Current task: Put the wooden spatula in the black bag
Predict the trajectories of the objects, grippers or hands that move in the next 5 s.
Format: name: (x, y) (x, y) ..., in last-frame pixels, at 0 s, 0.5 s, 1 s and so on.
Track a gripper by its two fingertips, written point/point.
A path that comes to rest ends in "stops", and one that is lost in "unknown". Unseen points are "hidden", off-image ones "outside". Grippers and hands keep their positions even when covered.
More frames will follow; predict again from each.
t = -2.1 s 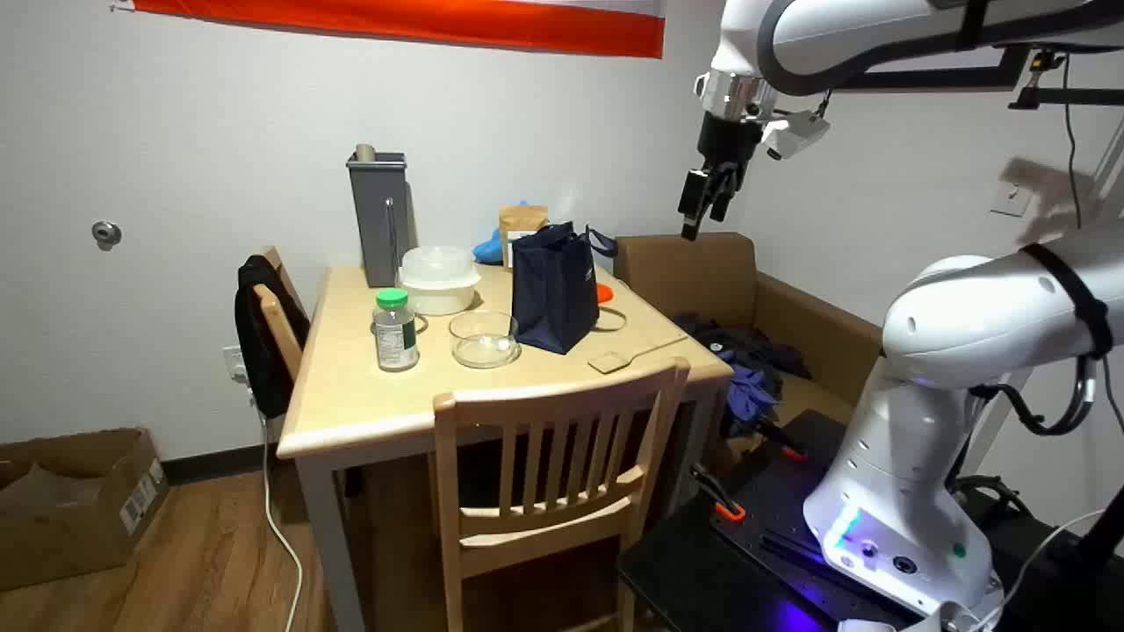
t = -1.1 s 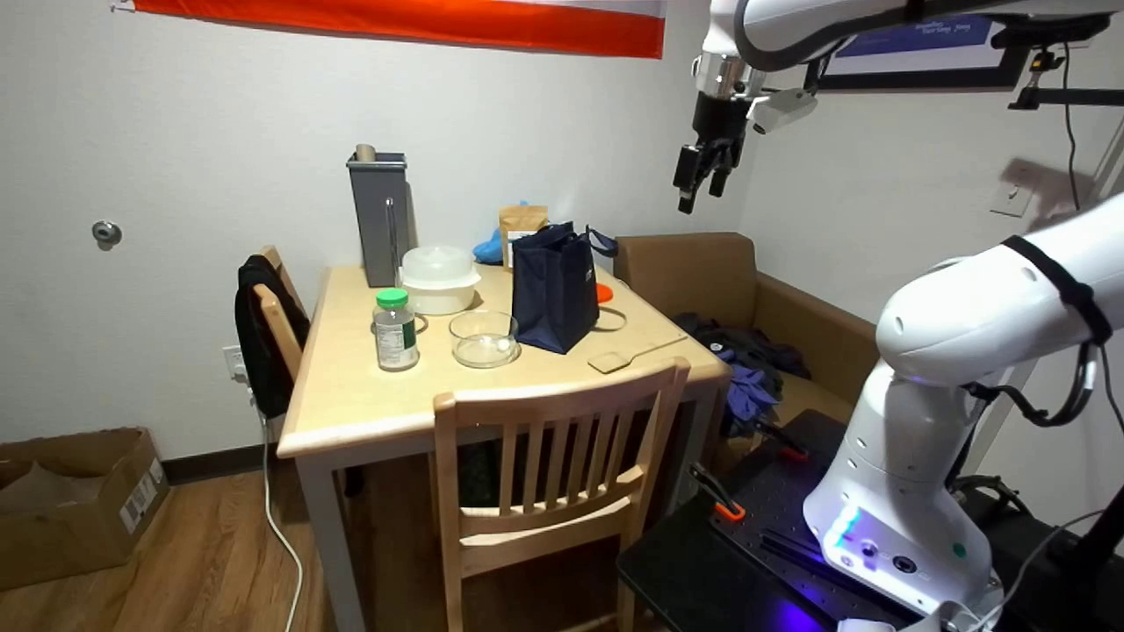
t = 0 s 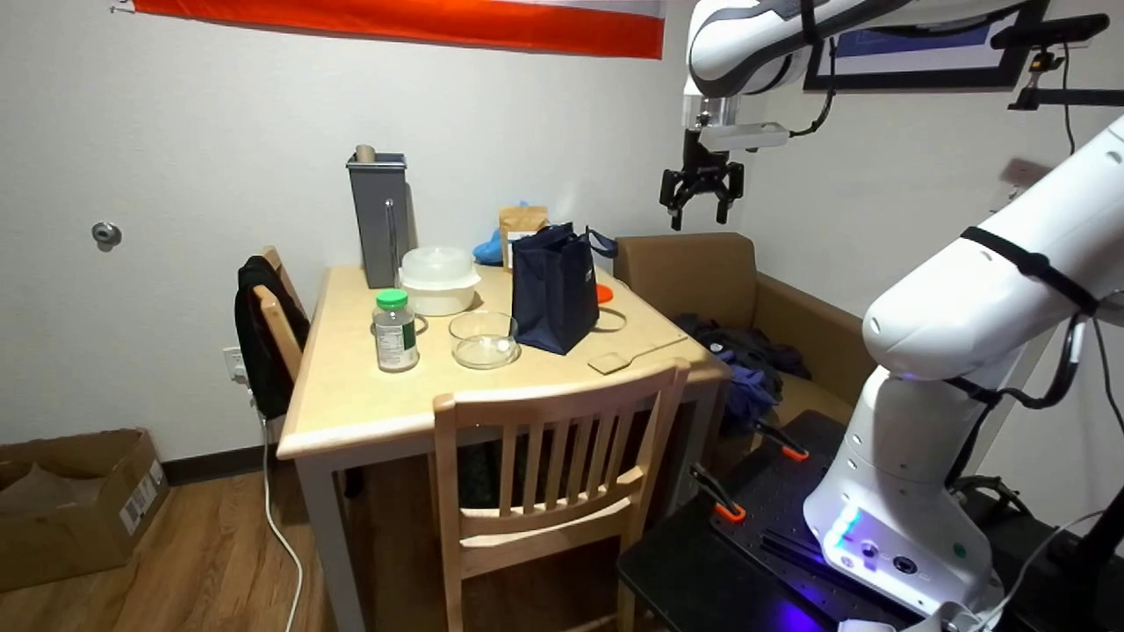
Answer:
gripper: (718, 222)/(677, 228) (718, 252)/(672, 253) (706, 293)/(662, 290) (699, 300)/(654, 299) (667, 308)/(628, 295) (672, 323)/(643, 307) (676, 339)/(650, 324) (662, 349)/(635, 336) (656, 358)/(631, 344) (653, 362)/(637, 351) (645, 357)/(640, 353)

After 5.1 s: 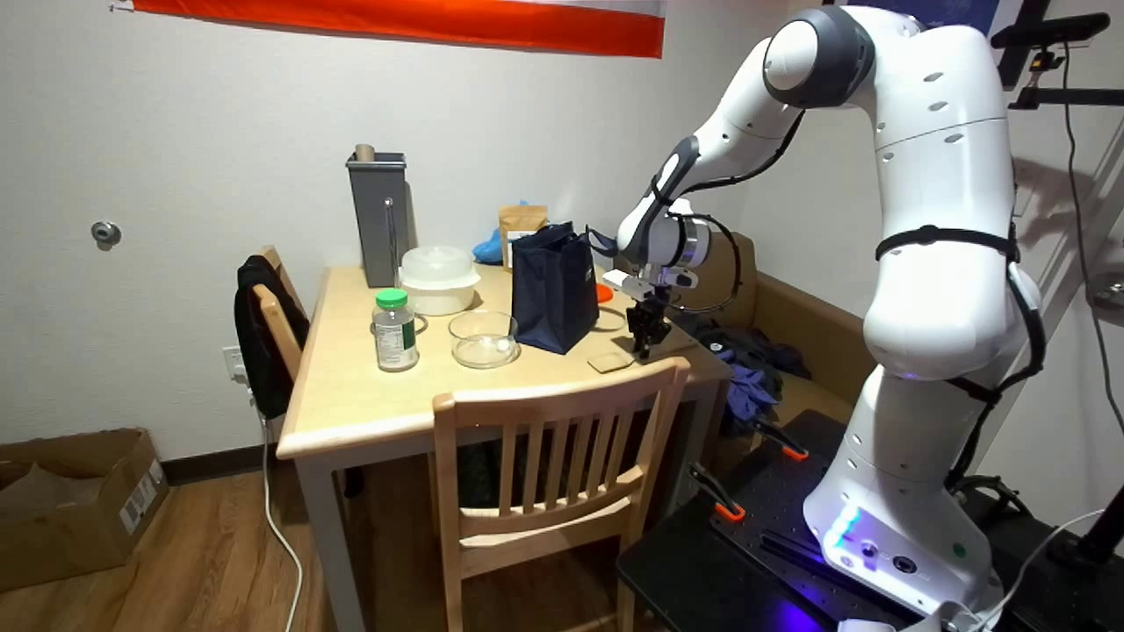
wooden spatula: (636, 353) (646, 345) (654, 298) (649, 273) (641, 251) (631, 240) (614, 216) (596, 193) (588, 189) (588, 196) (587, 205)
gripper: (645, 357)/(640, 353) (654, 350)/(648, 347) (663, 301)/(656, 299) (654, 264)/(646, 261) (648, 255)/(639, 252) (639, 243)/(631, 240) (624, 217)/(616, 212) (603, 193)/(595, 188) (595, 184)/(588, 179) (597, 189)/(589, 183) (600, 199)/(593, 194)

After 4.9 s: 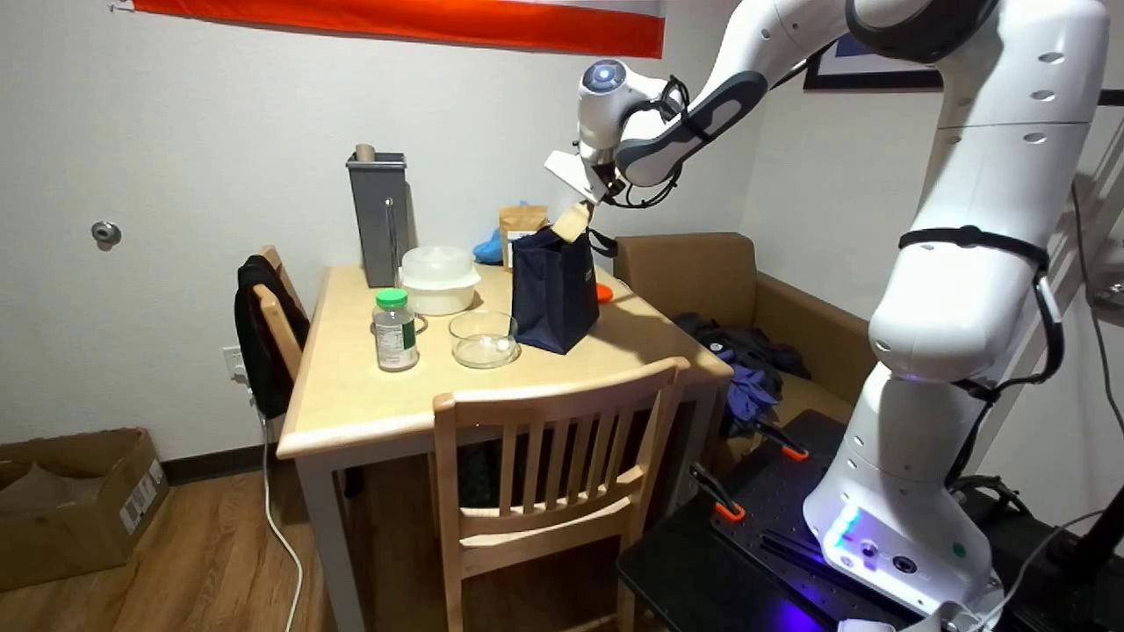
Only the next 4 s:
wooden spatula: (588, 204) (582, 214) (569, 225) (567, 234) hidden hidden hidden hidden hidden
gripper: (600, 197)/(592, 192) (595, 207)/(587, 202) (577, 215)/(568, 211) (574, 223)/(565, 219) (575, 244)/(566, 241) (573, 249)/(564, 246) (574, 250)/(563, 247) (584, 250)/(552, 240) (583, 225)/(546, 212)

